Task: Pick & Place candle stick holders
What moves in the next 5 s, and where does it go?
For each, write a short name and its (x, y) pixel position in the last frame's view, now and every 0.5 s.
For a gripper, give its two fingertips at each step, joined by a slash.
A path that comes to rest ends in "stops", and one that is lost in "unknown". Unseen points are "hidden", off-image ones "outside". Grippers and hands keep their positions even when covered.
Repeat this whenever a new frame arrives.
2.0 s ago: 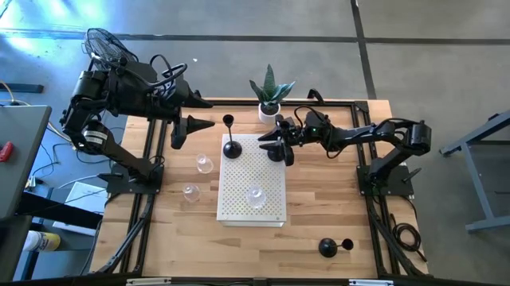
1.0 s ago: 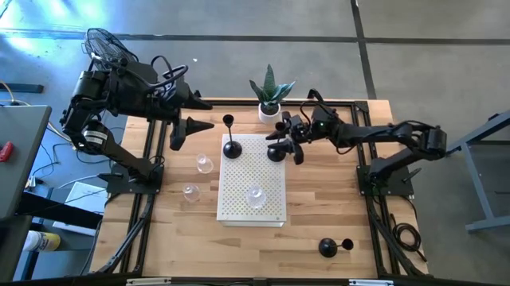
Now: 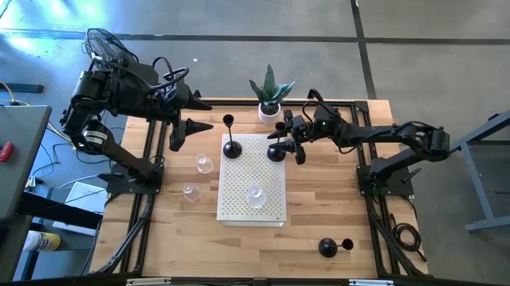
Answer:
robot's right gripper: (269, 145)/(267, 138) (274, 143)/(273, 135) (276, 144)/(274, 137) (282, 142)/(281, 135) (291, 149)/(291, 143) (289, 154)/(289, 149) (289, 150)/(289, 149) (280, 161)/(280, 161) (284, 158)/(284, 158) (283, 151)/(283, 151) (283, 151)/(283, 151)

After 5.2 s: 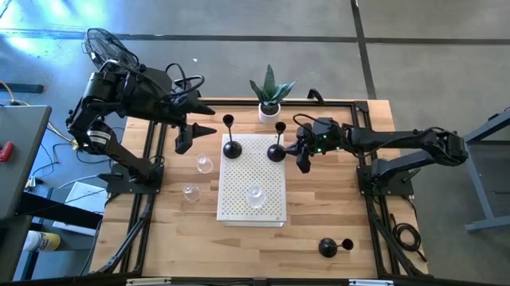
black candlestick holder: (277, 145) (275, 145) (271, 145) (271, 145) (271, 145) (271, 145) (271, 145) (271, 145) (269, 144) stops
robot's right gripper: (283, 150)/(283, 150) (279, 151)/(279, 151) (275, 152)/(275, 152) (274, 151)/(274, 151) (275, 153)/(275, 153) (279, 148)/(279, 148) (283, 150)/(283, 150) (281, 154)/(281, 154) (276, 157)/(276, 157) (272, 154)/(272, 154) (272, 153)/(272, 153)

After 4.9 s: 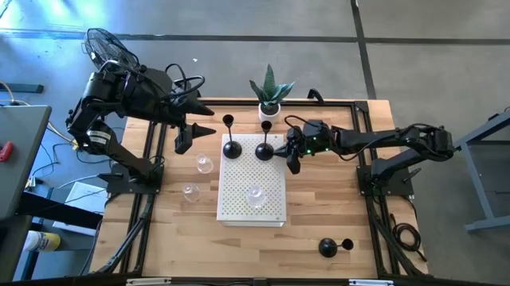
robot's left gripper: (214, 115)/(216, 131) (214, 118)/(215, 135) (214, 118)/(215, 134) (211, 114)/(212, 131) (207, 122)/(207, 138) (194, 138)/(190, 153) (175, 179)/(167, 193) (171, 196)/(170, 211) (172, 187)/(173, 202) (187, 184)/(186, 198) (189, 187)/(189, 201)
robot's right gripper: (272, 153)/(272, 153) (276, 153)/(276, 153) (287, 142)/(287, 142) (293, 140)/(293, 140) (292, 139)/(292, 135) (293, 137)/(292, 130) (304, 146)/(299, 138) (304, 148)/(299, 140) (306, 152)/(300, 144) (308, 163)/(301, 155) (308, 165)/(301, 156)

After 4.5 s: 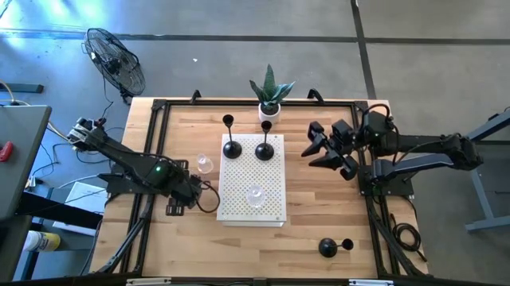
clear glass candle holder: hidden hidden hidden hidden hidden hidden (182, 195) (198, 177) (216, 171) (228, 172) (231, 176)
robot's left gripper: (187, 184)/(186, 198) (189, 187)/(189, 201) (187, 188)/(187, 201) (192, 190)/(192, 203) (195, 191)/(195, 196) (191, 196)/(191, 198) (180, 195)/(180, 196) (190, 173)/(191, 174) (209, 169)/(209, 170) (225, 169)/(225, 170) (227, 168)/(227, 170)

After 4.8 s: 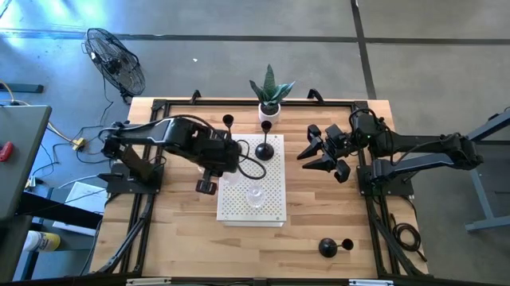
clear glass candle holder: (231, 176) (232, 177) (232, 179) (233, 181) stops
robot's left gripper: (227, 168)/(227, 170) (229, 165)/(228, 167) (232, 170)/(231, 171) (232, 175)/(232, 176) (233, 176)/(232, 177) (230, 179)/(228, 182) (230, 179)/(228, 183) (232, 181)/(230, 185) (232, 179)/(230, 183) (236, 179)/(230, 186) (236, 175)/(230, 183)
robot's right gripper: (302, 166)/(297, 159) (302, 166)/(297, 159) (302, 170)/(297, 162) (304, 177)/(298, 169) stops

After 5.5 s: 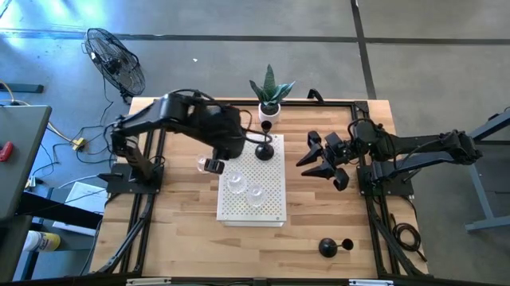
robot's left gripper: (241, 144)/(238, 154) (230, 130)/(230, 140) (221, 143)/(219, 153) (195, 157)/(189, 166) (195, 153)/(190, 163) (202, 164)/(199, 172) (187, 171)/(182, 179) (168, 158)/(162, 167) stops
robot's right gripper: (301, 174)/(296, 166) (308, 157)/(306, 148) (324, 162)/(321, 153) (338, 173)/(336, 167) (349, 190)/(352, 190) (346, 213)/(352, 211) (338, 231)/(345, 230) (337, 243)/(345, 241) (338, 250)/(347, 248) (341, 253)/(349, 251) (344, 254)/(352, 252)

